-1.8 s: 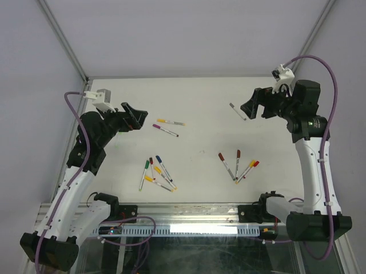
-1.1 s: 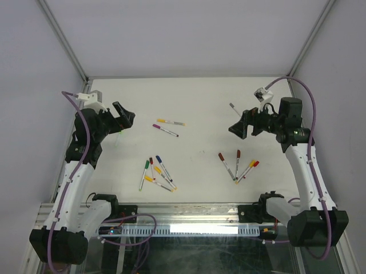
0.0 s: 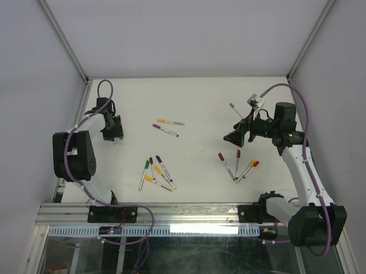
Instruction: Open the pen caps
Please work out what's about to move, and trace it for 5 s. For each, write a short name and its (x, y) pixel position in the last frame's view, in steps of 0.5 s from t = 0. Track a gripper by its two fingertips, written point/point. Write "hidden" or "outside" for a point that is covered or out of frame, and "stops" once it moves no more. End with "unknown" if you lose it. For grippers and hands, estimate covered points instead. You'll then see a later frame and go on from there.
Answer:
white marker body with light green tip: (118, 139) (119, 139) (135, 138) (162, 141) (190, 148) (185, 144) (181, 140) stops
light green pen cap: hidden hidden (144, 127) (160, 131) (188, 136) (189, 137) (190, 138) (190, 138) (190, 138) hidden hidden
robot's left gripper: (114, 140)/(121, 138) (118, 140)/(120, 139) (129, 138)/(130, 137) (169, 149)/(170, 149) (190, 147)/(190, 147) (193, 145)/(193, 145) (179, 141)/(189, 140) (176, 137)/(192, 145) (181, 134)/(193, 144) (182, 130)/(194, 140) (182, 130)/(193, 140)
robot's right gripper: (224, 137)/(233, 127) (223, 137)/(232, 126) (220, 142)/(226, 134) (203, 156)/(207, 147) (196, 154)/(200, 148) (193, 156)/(197, 152) (199, 150)/(202, 147) (213, 139)/(216, 132) (221, 142)/(225, 134) (223, 142)/(228, 133) (224, 142)/(228, 134)

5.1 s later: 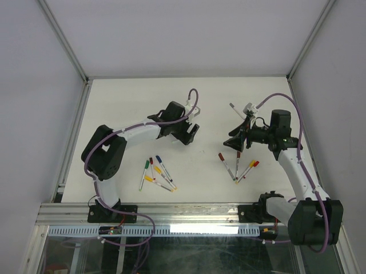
white marker body with light green tip: (181, 140) (181, 140) (181, 141) (182, 144) (185, 147) (187, 151) (195, 151) (200, 150) (200, 149) (203, 148) (206, 149)
robot's left gripper: (182, 131)/(193, 141) (183, 130)/(194, 139) (188, 132)/(194, 137) (189, 134)/(192, 137) (189, 140)/(191, 141) (189, 140)/(190, 140) (194, 137)/(195, 137) (198, 137)/(199, 136) (192, 139)/(200, 139) (180, 138)/(189, 143) (192, 141)/(199, 144)
robot's right gripper: (224, 142)/(228, 134) (224, 142)/(228, 134) (224, 142)/(228, 134) (224, 142)/(228, 134) (222, 142)/(226, 135) (209, 149)/(213, 144) (202, 149)/(206, 146) (198, 152)/(200, 151) (197, 151)/(197, 151) (201, 149)/(201, 149) (204, 152)/(204, 152)

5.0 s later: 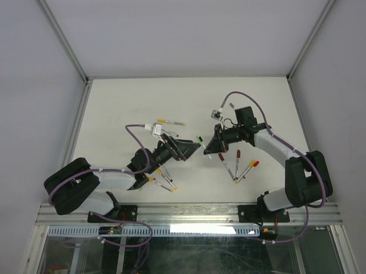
white marker body with light green tip: (206, 150) (206, 150) (206, 150) (205, 139) (204, 130) (203, 124) (203, 125) (210, 144) (223, 136) (228, 137) (230, 137)
robot's left gripper: (192, 141)/(200, 143) (201, 138)/(207, 137) (204, 137)/(205, 136) (200, 126)/(201, 126) (199, 117)/(201, 117) (197, 110)/(199, 110) (196, 105)/(197, 105) (153, 64)/(154, 63) (182, 84)/(183, 83) (214, 108)/(216, 107) (217, 115)/(219, 114)
robot's right gripper: (204, 152)/(204, 152) (204, 152)/(204, 152) (204, 151)/(204, 151) (202, 142)/(202, 142) (202, 133)/(202, 133) (202, 127)/(202, 127) (202, 122)/(202, 122) (206, 147)/(206, 147) (224, 135)/(224, 135) (231, 136)/(232, 136) (231, 138)/(231, 138)

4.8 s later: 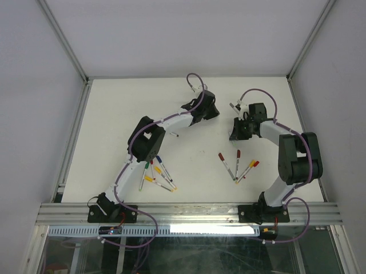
white marker body with grey tip: (239, 113) (239, 113) (239, 113) (239, 113) (239, 113) (239, 113) (239, 113) (239, 113) (237, 115) (234, 117) (230, 119)
grey pen cap: (232, 105) (232, 105) (232, 105) (232, 105) (232, 105) (232, 105) (232, 105) (232, 105) (231, 106) (228, 108) (224, 109)
robot's left gripper: (217, 114)/(219, 113) (216, 115)/(220, 114) (215, 115)/(221, 113) (201, 108)/(212, 108) (171, 133)/(185, 140) (160, 143)/(172, 152) (162, 148)/(173, 155) (162, 147)/(173, 154) (166, 149)/(176, 154) (179, 145)/(187, 146) (191, 137)/(200, 134)
robot's right gripper: (231, 138)/(231, 138) (230, 138)/(231, 137) (229, 137)/(233, 137) (231, 134)/(235, 133) (230, 117)/(237, 114) (236, 112)/(245, 108) (237, 115)/(244, 112) (240, 115)/(243, 114) (239, 118)/(240, 118) (239, 123)/(239, 123) (234, 120)/(234, 120)

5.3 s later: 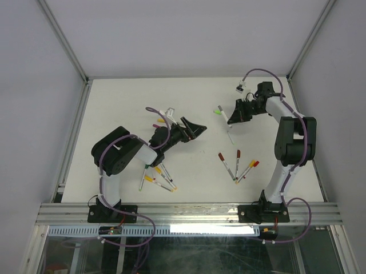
white marker body with grey tip: (226, 118) (212, 126) (207, 128) (205, 132) (203, 139) (206, 138) (208, 138) (208, 139) stops
grey pen cap: (220, 108) (205, 115) (201, 118) (200, 121) (198, 126) (201, 125) (203, 125) (202, 126) (201, 128) hidden hidden
robot's left gripper: (197, 130)/(206, 127) (204, 125)/(210, 121) (207, 123)/(208, 122) (205, 127)/(205, 127) (202, 132)/(203, 132) (207, 131)/(208, 131) (209, 130)/(210, 131) (200, 129)/(205, 131) (200, 125)/(204, 128) (204, 124)/(206, 126) (205, 126)/(206, 127)
robot's right gripper: (229, 123)/(229, 123) (215, 129)/(215, 129) (211, 133)/(211, 133) (211, 133)/(213, 132) (212, 140)/(215, 127) (203, 148)/(206, 138) (205, 142)/(205, 141) (205, 143)/(205, 142) (206, 147)/(206, 146) stops

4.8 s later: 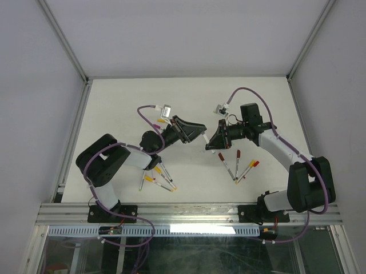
white marker body with grey tip: (208, 142) (208, 142) (211, 141) (216, 141) (220, 140) (225, 141) (228, 142) stops
grey pen cap: hidden hidden hidden hidden (167, 108) (170, 114) (179, 122) (195, 120) (206, 119) (212, 117) (215, 115)
robot's left gripper: (205, 125)/(206, 127) (205, 126)/(206, 127) (205, 125)/(206, 126) (184, 91)/(185, 92) (163, 86)/(164, 87) (168, 110)/(169, 110) (178, 119)/(179, 119) (196, 117)/(197, 116) (207, 117)/(209, 116) (212, 115)/(214, 114) (214, 114)/(217, 113)
robot's right gripper: (206, 147)/(206, 147) (206, 147)/(206, 147) (206, 146)/(206, 146) (204, 142)/(204, 142) (215, 144)/(215, 144) (227, 147)/(228, 147) (226, 145)/(230, 144) (224, 146)/(230, 143) (228, 137)/(235, 133) (229, 135)/(236, 131) (230, 134)/(236, 131)

